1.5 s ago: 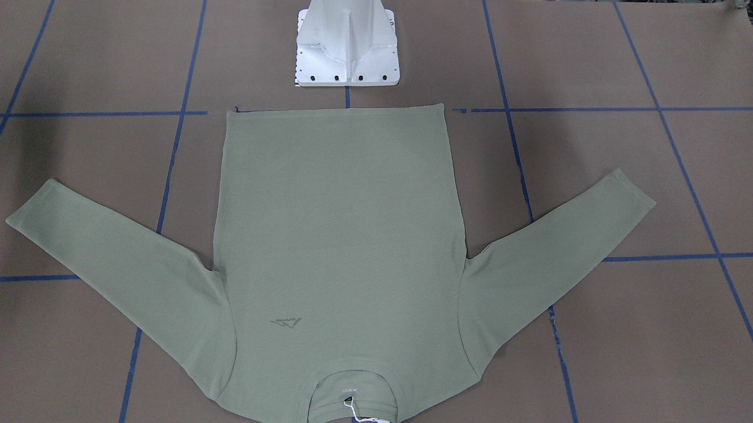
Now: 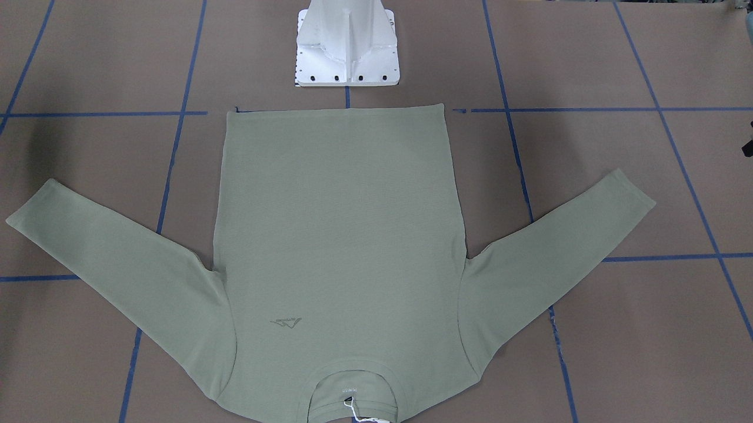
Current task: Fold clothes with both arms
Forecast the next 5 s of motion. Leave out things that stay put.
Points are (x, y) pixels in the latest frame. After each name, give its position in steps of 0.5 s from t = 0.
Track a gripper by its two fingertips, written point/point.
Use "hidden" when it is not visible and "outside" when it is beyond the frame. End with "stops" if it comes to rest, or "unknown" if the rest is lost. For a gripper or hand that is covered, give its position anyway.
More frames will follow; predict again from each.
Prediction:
green long-sleeved shirt: (340, 270) (340, 270) (340, 270) (340, 270) (340, 270) (340, 270) (340, 270) (345, 270) (355, 270) (363, 270) (370, 269)
robot's left gripper: outside/(745, 154) outside/(734, 156) stops
robot's right gripper: outside (19, 221)/outside (32, 226)/outside (29, 220)/outside (24, 219)/(2, 219) (25, 225)/(9, 226) (17, 223)/(16, 223) (48, 222)/(47, 222) (171, 242)/(171, 242) (355, 240)/(354, 240) (432, 230)/(431, 230)

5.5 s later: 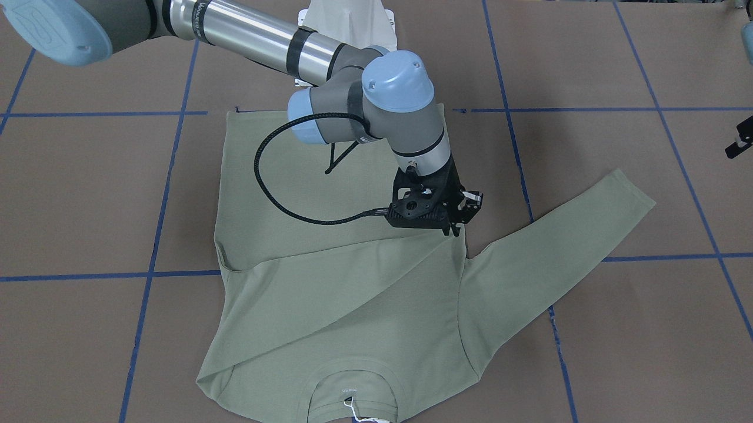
robot's left gripper: outside/(728, 156) (746, 173)/(705, 162) (697, 189)/(661, 180) (676, 202)/(640, 197) (671, 204)/(637, 201) (670, 204)/(641, 202) (665, 202)/(639, 201) (662, 201)/(638, 200) (660, 201)/(638, 200) (652, 200)/(633, 199) (636, 200)/(635, 200)
robot's right gripper: (455, 233)/(450, 233) (482, 233)/(447, 231) (351, 256)/(307, 246) (193, 248)/(156, 240) (167, 247)/(131, 239) (164, 246)/(128, 238) stops

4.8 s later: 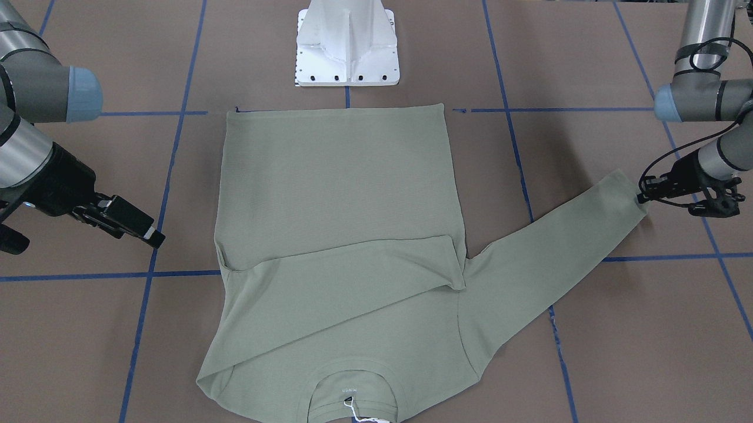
green long-sleeved shirt: (375, 268) (367, 269) (359, 270) (351, 271) (346, 271) stops
robot's left gripper: (640, 200)/(637, 200) (621, 194)/(620, 194) (543, 191)/(542, 190) (378, 197)/(377, 197) (270, 231)/(269, 231) (245, 258)/(244, 258) (239, 260)/(227, 260) (303, 238)/(260, 229) (353, 217)/(313, 206) (399, 185)/(362, 173) (402, 182)/(365, 170)
robot's right gripper: (161, 243)/(126, 235) (155, 243)/(121, 234) (111, 244)/(74, 238) (68, 242)/(29, 238) (59, 239)/(21, 235) (57, 233)/(20, 230) (57, 229)/(20, 226) (101, 220)/(66, 214) (198, 175)/(166, 167) (235, 135)/(207, 126) (236, 124)/(217, 115)

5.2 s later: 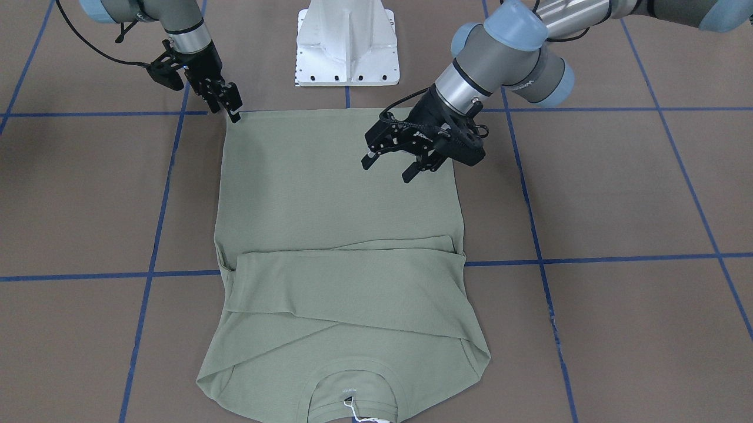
robot's left gripper: (402, 181)/(365, 168) (405, 177)/(368, 164) (405, 176)/(369, 162) (419, 171)/(383, 159) (445, 130)/(416, 129) (453, 106)/(425, 113) (450, 105)/(426, 112) (445, 107)/(429, 112) (437, 108)/(434, 109) (435, 95)/(434, 95) (437, 63)/(437, 63)
robot's right gripper: (237, 122)/(219, 114) (238, 121)/(222, 113) (237, 119)/(226, 114) (234, 113)/(234, 113) (234, 108)/(234, 108) (231, 106)/(231, 106) (231, 107)/(231, 107) (230, 108)/(230, 108) (229, 109)/(229, 108) (230, 104)/(230, 103) (239, 80)/(239, 80)

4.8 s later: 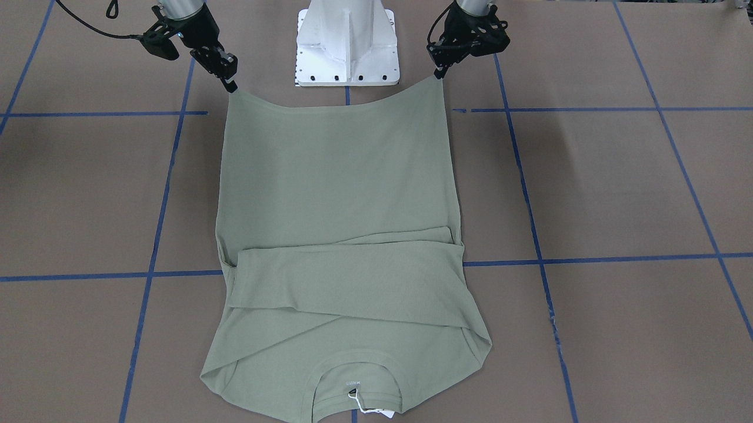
green long-sleeved shirt: (342, 261) (345, 263) (348, 266) (351, 271) (350, 283) (350, 286) stops
robot's left gripper: (437, 77)/(436, 77) (440, 52)/(439, 52) (431, 69)/(431, 69) (459, 166)/(458, 166) (486, 254)/(485, 254) (485, 288)/(484, 288) (487, 297)/(487, 297) (484, 304)/(483, 304) (491, 313)/(490, 313) (498, 315)/(489, 317) (502, 315)/(489, 317)
robot's right gripper: (235, 92)/(234, 91) (238, 66)/(238, 66) (217, 101)/(217, 101) (197, 195)/(197, 195) (186, 286)/(185, 285) (194, 331)/(194, 331) (198, 338)/(198, 338) (199, 337)/(199, 337) (199, 336)/(198, 336) (212, 340)/(196, 332) (224, 300)/(198, 289)

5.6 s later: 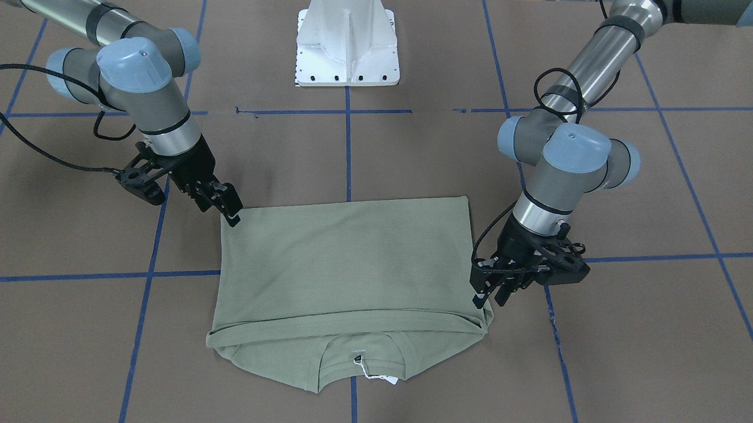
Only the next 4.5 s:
green long-sleeved shirt: (349, 289) (349, 289) (349, 289) (349, 289) (349, 289) (346, 286) (320, 251) (309, 228) (298, 205) (289, 188)
robot's left gripper: (496, 304)/(477, 306) (499, 304)/(476, 306) (507, 308)/(482, 310) (510, 308)/(485, 310) (511, 308)/(485, 310) (511, 308)/(485, 310) (504, 304)/(478, 305) (489, 290)/(462, 290) (458, 220)/(434, 217) (442, 188)/(418, 188)
robot's right gripper: (235, 225)/(209, 212) (232, 212)/(205, 197) (235, 215)/(209, 200) (239, 224)/(216, 210) (239, 233)/(221, 223) (228, 218)/(227, 218) (229, 135)/(229, 134) (232, 92)/(232, 92) (240, 60)/(234, 58) (242, 72)/(211, 62)

